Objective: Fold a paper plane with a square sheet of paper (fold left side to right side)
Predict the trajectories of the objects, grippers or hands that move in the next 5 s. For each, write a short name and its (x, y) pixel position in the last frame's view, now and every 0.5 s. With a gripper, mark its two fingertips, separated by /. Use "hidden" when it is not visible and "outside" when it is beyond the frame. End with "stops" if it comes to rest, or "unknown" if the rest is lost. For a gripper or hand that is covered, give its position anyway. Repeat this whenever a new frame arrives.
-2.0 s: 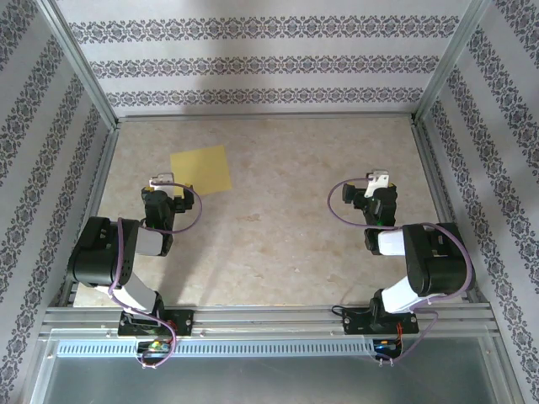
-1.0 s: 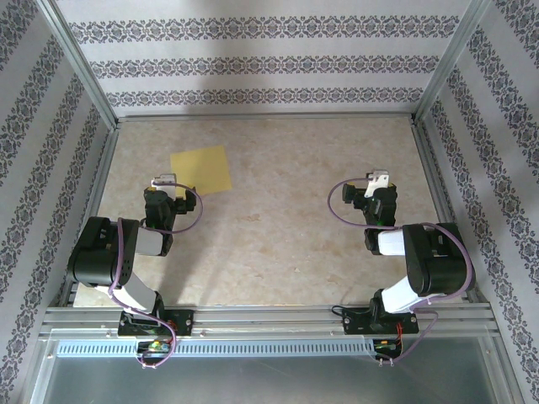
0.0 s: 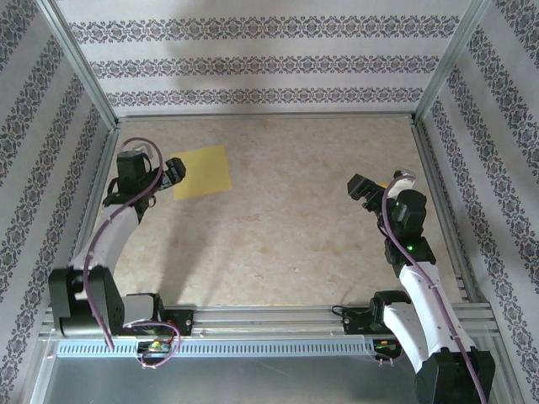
yellow square paper: (200, 172) (200, 172) (201, 172) (217, 187) (243, 217) (252, 227) stops
robot's left gripper: (153, 177)/(178, 166) (183, 186)/(202, 173) (196, 177)/(215, 164) (207, 190)/(227, 180) (237, 222)/(258, 213) (246, 232)/(268, 221) (218, 221)/(241, 210) (216, 235)/(235, 224) (224, 241)/(239, 232) stops
robot's right gripper: (355, 175)/(377, 185) (335, 185)/(353, 197) (330, 191)/(349, 203) (333, 193)/(354, 204) (335, 195)/(357, 207) (335, 198)/(358, 211) (308, 191)/(334, 196) (265, 187)/(293, 183) (256, 200)/(282, 194) (254, 210)/(279, 204) (249, 223)/(271, 216)

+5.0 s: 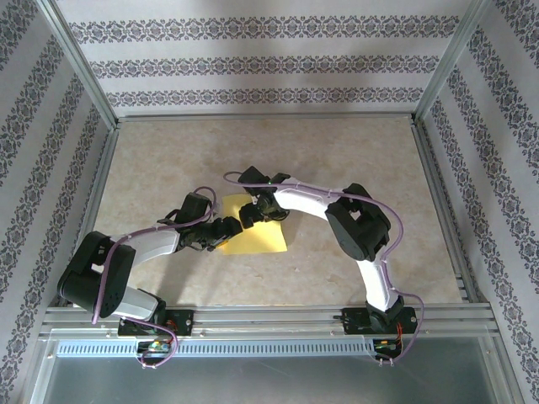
yellow square paper: (253, 226) (254, 220) (269, 198) (277, 193) (275, 196) (271, 201) (262, 223) (256, 233) (254, 234) (263, 235) (266, 233)
robot's left gripper: (227, 240)/(241, 232) (223, 232)/(239, 223) (214, 205)/(228, 198) (233, 182)/(238, 189) (253, 187)/(253, 190) (249, 196)/(250, 196) (239, 229)/(239, 229) (233, 234)/(233, 234) (232, 232)/(237, 230) (244, 225)/(255, 222) (257, 229)/(265, 227)
robot's right gripper: (249, 222)/(271, 216) (253, 225)/(264, 222) (265, 201)/(273, 201) (276, 197)/(279, 195) (274, 199)/(277, 197) (289, 192)/(306, 189) (291, 208)/(305, 211) (281, 224)/(282, 224) (279, 228)/(279, 229) stops

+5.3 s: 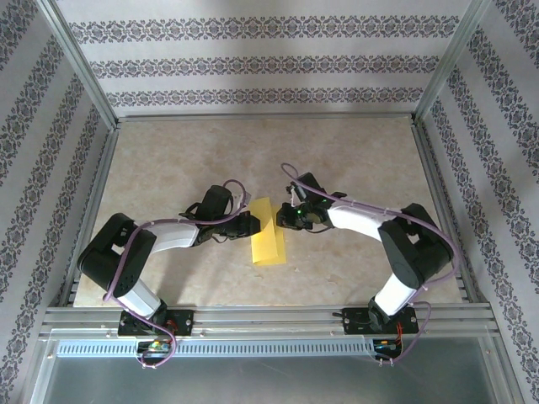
robot's left gripper: (262, 229)/(263, 229) (264, 229)/(264, 229) (263, 228)/(264, 227) (245, 219)/(257, 217) (248, 229)/(262, 226) (253, 231)/(263, 229) stops
robot's right gripper: (278, 222)/(281, 223) (270, 218)/(282, 222) (270, 225)/(271, 226) (277, 228)/(277, 228) (275, 228)/(275, 228) (275, 228)/(277, 229) (282, 219)/(291, 221) (294, 218)/(304, 221) (294, 218)/(304, 221) (293, 218)/(303, 221) (289, 223)/(299, 226)

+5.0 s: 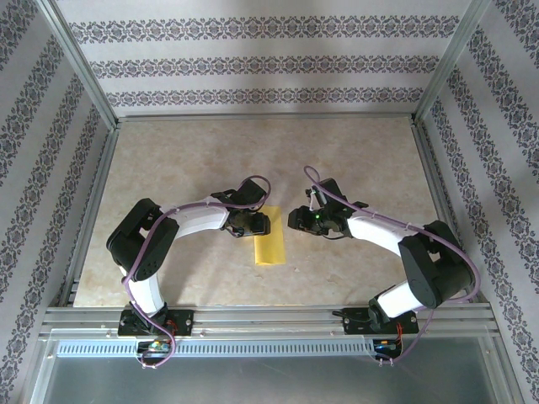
robot's left gripper: (254, 232)/(266, 231) (254, 232)/(266, 231) (254, 232)/(266, 231) (253, 232)/(266, 231) (246, 220)/(261, 219) (266, 231)/(269, 231) (260, 235)/(261, 234) (249, 236)/(250, 235) (261, 231)/(261, 231) (263, 237)/(263, 237) (262, 237)/(263, 237)
robot's right gripper: (290, 223)/(299, 226) (283, 226)/(290, 229) (274, 230)/(277, 232) (278, 235)/(278, 235) stops

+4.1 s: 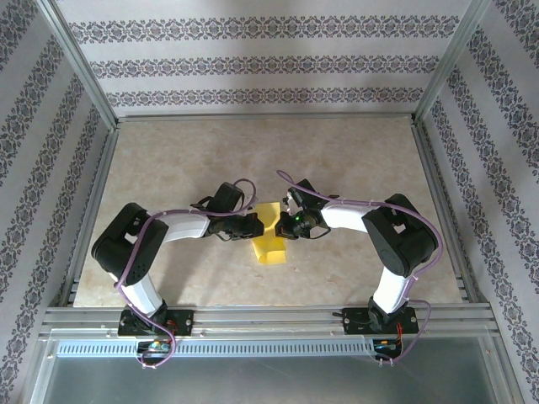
robot's left gripper: (264, 233)/(264, 233) (262, 237)/(263, 237) (262, 237)/(263, 237) (262, 237)/(263, 237) (260, 241)/(261, 241) (255, 256)/(256, 256) (255, 263)/(255, 263) (251, 274)/(252, 274) (254, 238)/(255, 238) (260, 245)/(260, 245) (261, 245)/(261, 245)
robot's right gripper: (277, 236)/(277, 236) (277, 236)/(277, 236) (273, 230)/(273, 230) (262, 224)/(263, 224) (264, 225)/(264, 225) (264, 225)/(265, 226) (264, 227)/(264, 227) (264, 227)/(264, 227) (264, 227)/(264, 227) (264, 227)/(264, 227) (270, 217)/(271, 218)

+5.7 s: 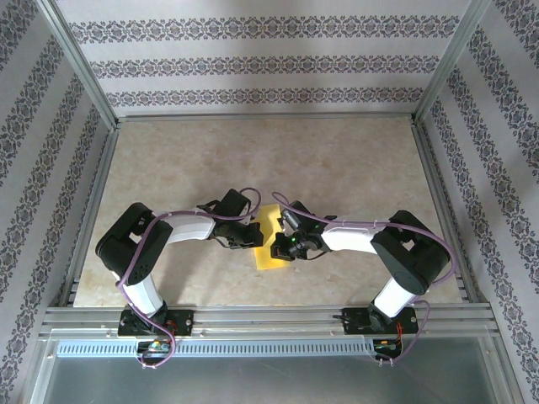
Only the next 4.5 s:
robot's left gripper: (262, 245)/(263, 245) (266, 238)/(266, 238) (262, 235)/(263, 235) (259, 225)/(259, 225) (258, 211)/(258, 211) (251, 194)/(252, 194) (246, 208)/(246, 208) (255, 235)/(256, 235) stops
robot's right gripper: (272, 257)/(273, 257) (274, 256)/(274, 256) (273, 256)/(273, 256) (272, 254)/(272, 255) (272, 254)/(272, 254) (271, 253)/(272, 253) (266, 246)/(273, 248) (274, 219)/(292, 225) (287, 226)/(304, 233) (286, 247)/(297, 251)

